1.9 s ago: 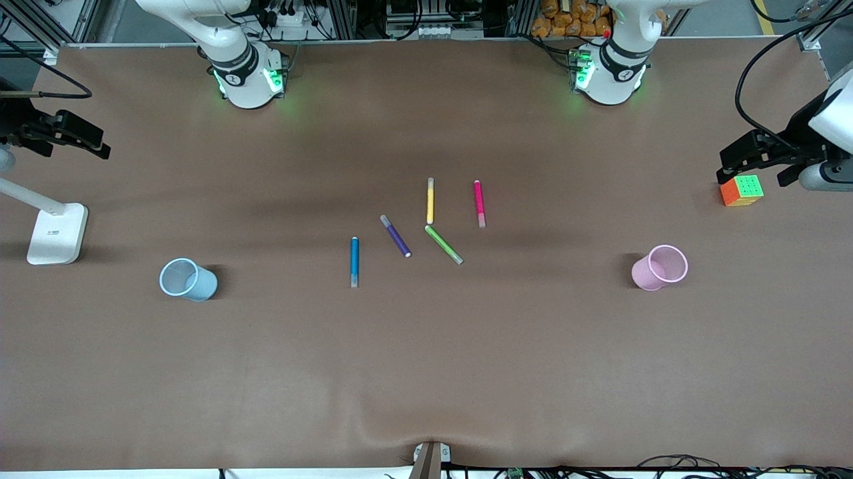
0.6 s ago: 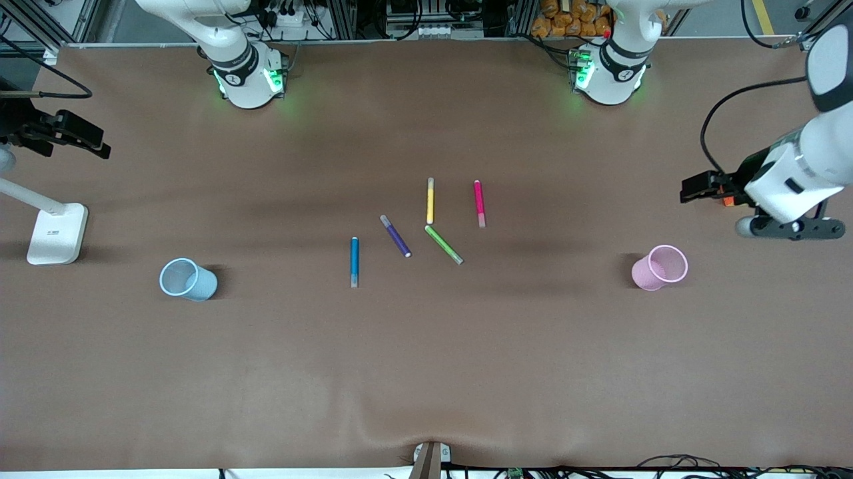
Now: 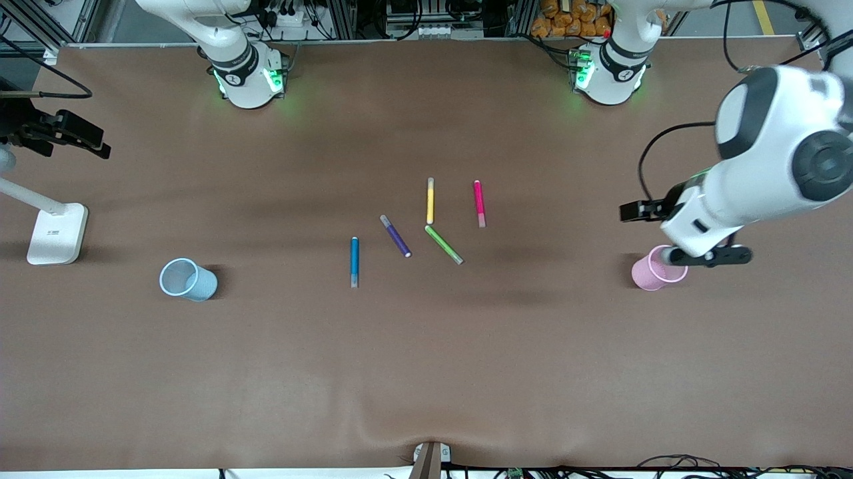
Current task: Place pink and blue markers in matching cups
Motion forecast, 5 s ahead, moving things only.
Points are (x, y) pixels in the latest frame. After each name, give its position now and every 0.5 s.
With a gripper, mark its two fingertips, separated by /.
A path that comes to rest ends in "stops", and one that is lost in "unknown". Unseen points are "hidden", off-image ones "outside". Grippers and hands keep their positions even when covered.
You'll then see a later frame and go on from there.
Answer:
pink marker: (478, 204) (478, 204) (478, 204) (478, 204) (478, 204) (478, 204) (478, 204) (478, 204) (479, 207) (514, 222) hidden
robot's left gripper: (627, 219)/(673, 217) (573, 234)/(616, 231) (518, 237)/(557, 233) (480, 233)/(516, 226) (473, 231)/(506, 223) (469, 229)/(493, 222) (471, 227)/(492, 221) (476, 225)/(490, 221) (480, 226)/(485, 224) (512, 240)/(518, 239) (607, 275)/(614, 273)
robot's right gripper: (54, 152)/(107, 153) (54, 152)/(107, 153) (54, 152)/(107, 153) (54, 152)/(107, 153) (54, 152)/(107, 153) (54, 152)/(107, 153) (54, 151)/(107, 153) (77, 159)/(130, 158) (149, 188)/(198, 181) (214, 238)/(257, 229) (286, 266)/(325, 256)

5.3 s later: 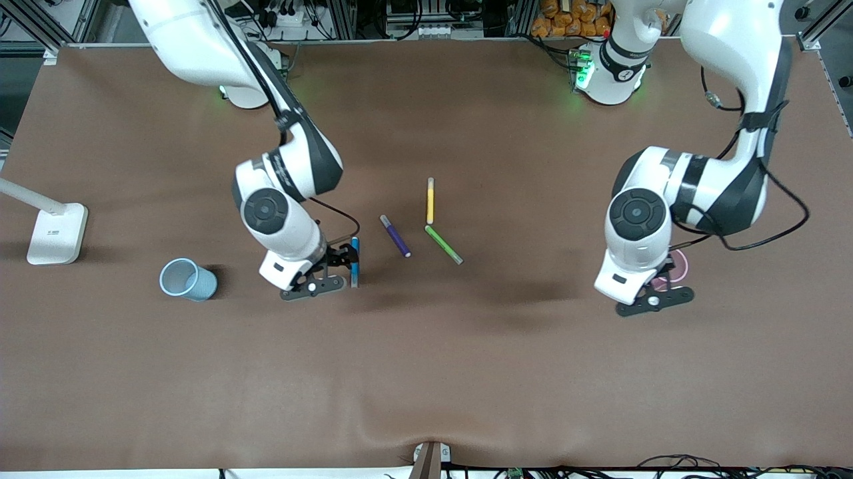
blue marker: (355, 262) (355, 262) hidden hidden hidden hidden (235, 315) (189, 302) (171, 281) (178, 270) (179, 269)
robot's left gripper: (634, 284)/(641, 282) (688, 291)/(697, 288) (696, 298)/(704, 296) (679, 290)/(687, 287) (667, 296)/(700, 284) (643, 297)/(689, 283) (647, 289)/(695, 279) (664, 257)/(715, 251) (692, 180)/(747, 181) (711, 159)/(767, 161) (708, 163)/(763, 164)
robot's right gripper: (310, 274)/(347, 265) (330, 281)/(364, 273) (340, 277)/(373, 269) (345, 278)/(364, 274) (339, 290)/(345, 288) (290, 315)/(297, 312) (242, 323)/(248, 317) (200, 313)/(205, 306) (183, 290)/(186, 283) (191, 270)/(193, 262) (188, 269)/(190, 262)

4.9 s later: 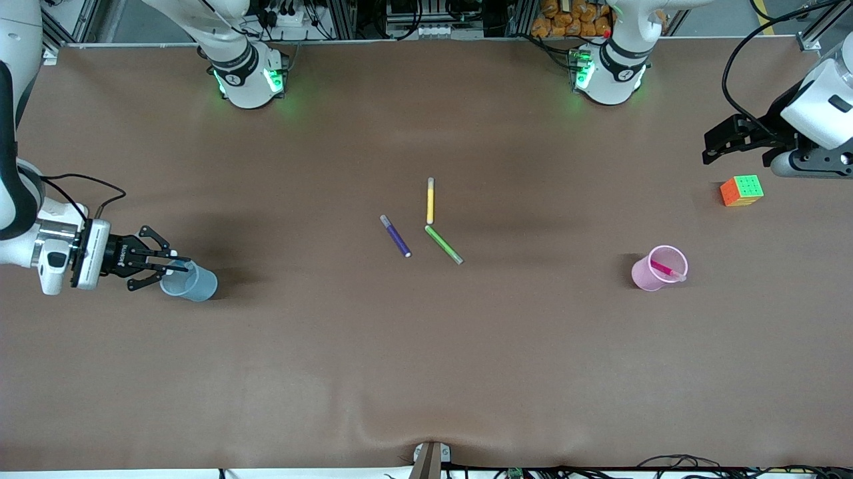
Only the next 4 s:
robot's left gripper: (708, 162)/(764, 164) (712, 164)/(769, 166) (718, 166)/(774, 165) (741, 168)/(796, 163) (741, 168)/(796, 163) (739, 170)/(794, 165) (734, 173)/(789, 168) stops
robot's right gripper: (188, 268)/(190, 261) (191, 273)/(192, 266) (179, 289)/(185, 265) (153, 299)/(167, 260) (134, 282)/(154, 245) (108, 241)/(133, 204) (96, 212)/(132, 181) (78, 186)/(127, 174) (39, 167)/(90, 167)

